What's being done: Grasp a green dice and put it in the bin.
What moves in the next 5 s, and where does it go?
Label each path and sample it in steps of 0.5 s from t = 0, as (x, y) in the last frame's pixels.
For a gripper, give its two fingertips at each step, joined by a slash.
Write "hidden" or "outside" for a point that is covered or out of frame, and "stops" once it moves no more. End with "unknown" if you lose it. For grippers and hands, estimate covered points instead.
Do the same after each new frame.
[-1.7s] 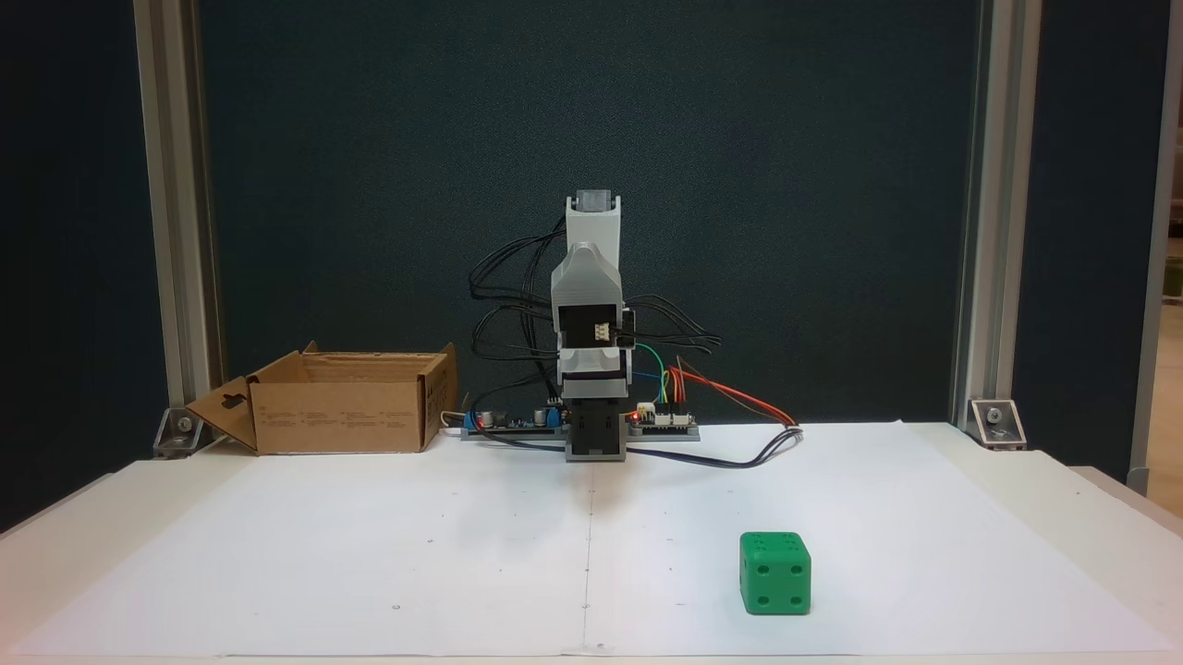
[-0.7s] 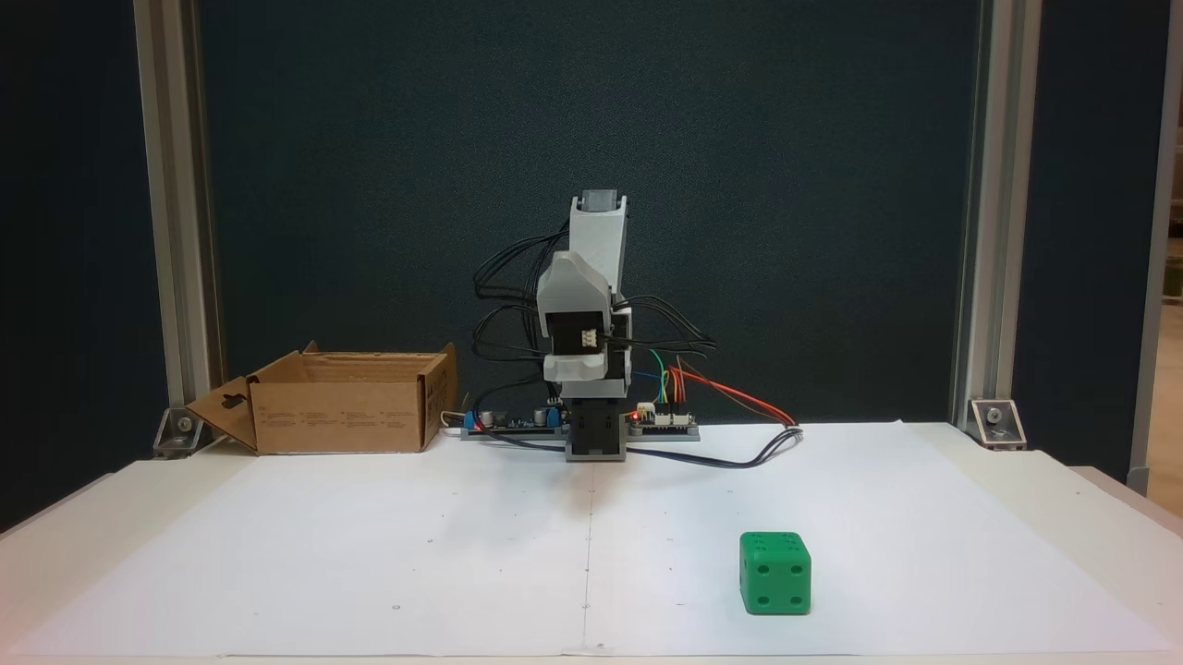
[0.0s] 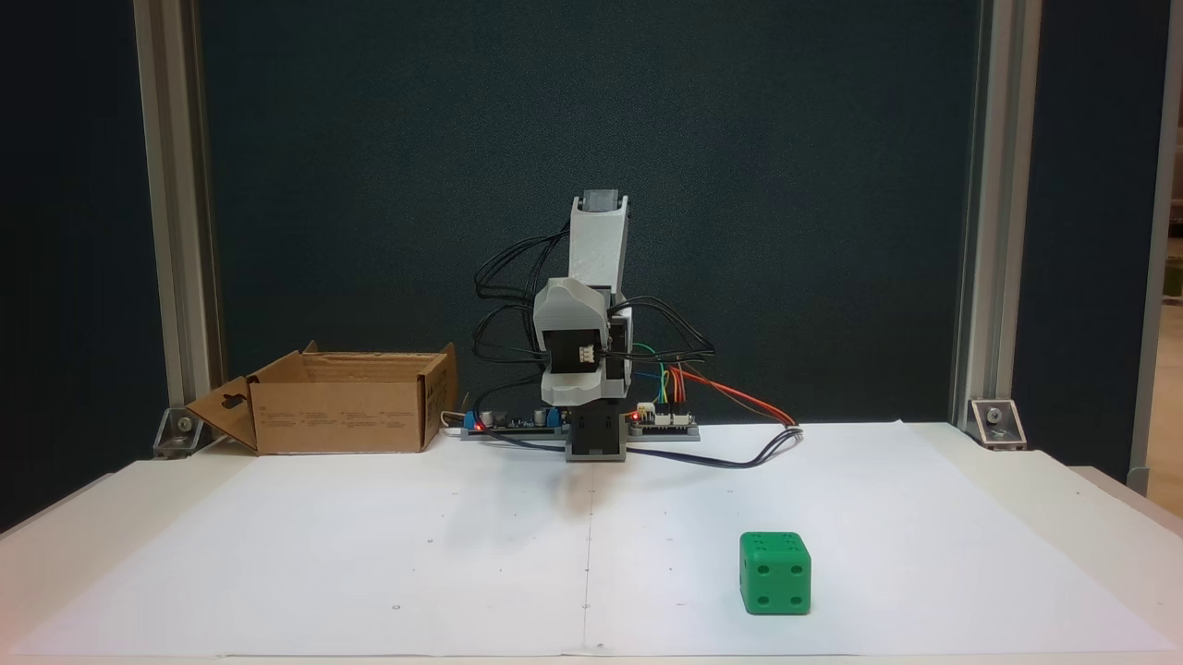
gripper: (568, 301)/(573, 381) (558, 265)/(566, 348) (616, 241)/(621, 310) (697, 370)/(687, 364) (764, 342)/(747, 342) (779, 393)/(763, 384) (768, 405)/(762, 395) (773, 462)/(768, 439) (797, 477)/(788, 456) (814, 520)/(803, 493) (808, 537)/(798, 505)

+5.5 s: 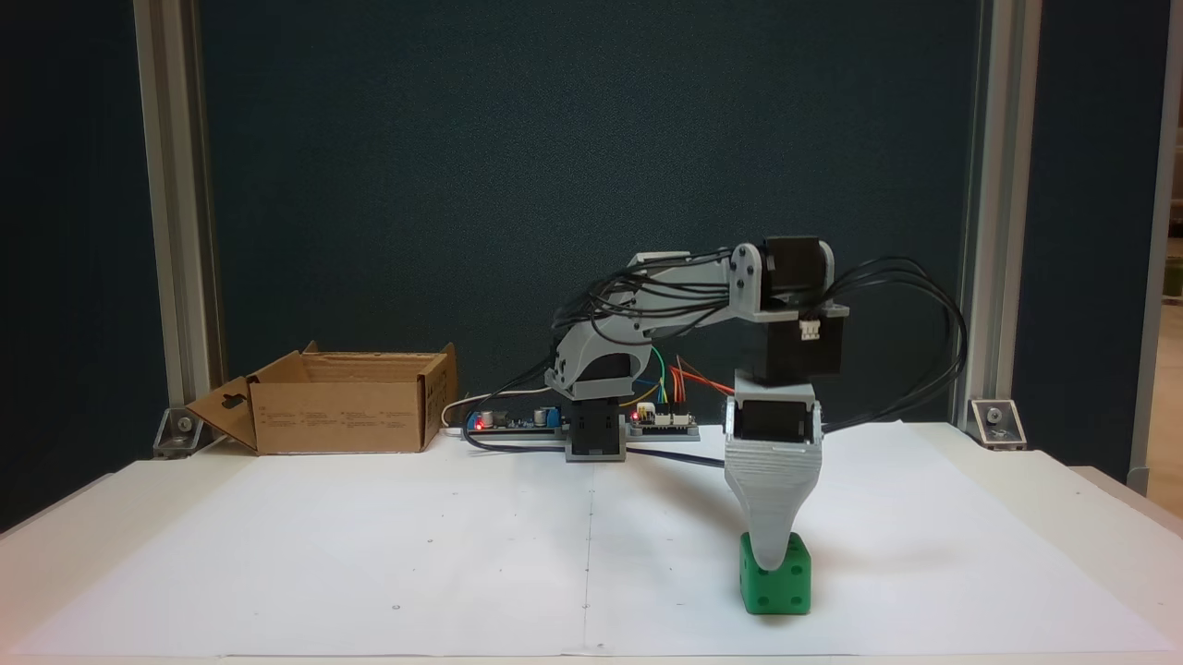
green dice: (775, 573) (775, 573) (775, 573) (775, 572) (775, 571) (801, 522) (830, 394) (686, 307) (433, 268) (297, 269) (337, 331)
gripper: (790, 589)/(784, 545) (787, 636)/(781, 581) (792, 647)/(786, 593) (793, 651)/(787, 599) (790, 632)/(787, 606) (795, 625)/(791, 599) (859, 390)/(847, 393) (743, 350)/(747, 357) (303, 263)/(342, 284) (244, 245)/(277, 261) (310, 332)/(338, 336)

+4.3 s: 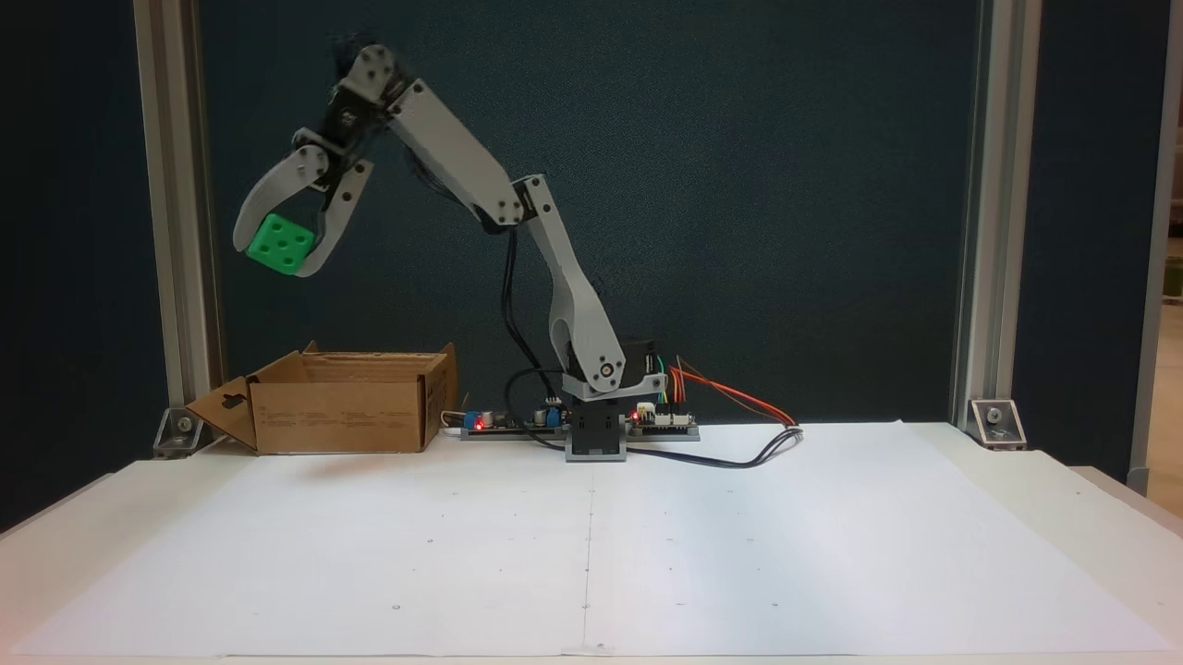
green dice: (281, 244) (321, 306) (362, 368) hidden hidden hidden hidden hidden hidden hidden hidden
gripper: (229, 248)/(266, 267) (277, 282)/(307, 293) (351, 400)/(379, 396) (336, 410)/(388, 403) (296, 252)/(356, 278) (357, 170)/(417, 227) (616, 272)/(620, 328) (604, 427)/(611, 468) (567, 338)/(580, 412) (572, 272)/(581, 351) (573, 257)/(582, 335)

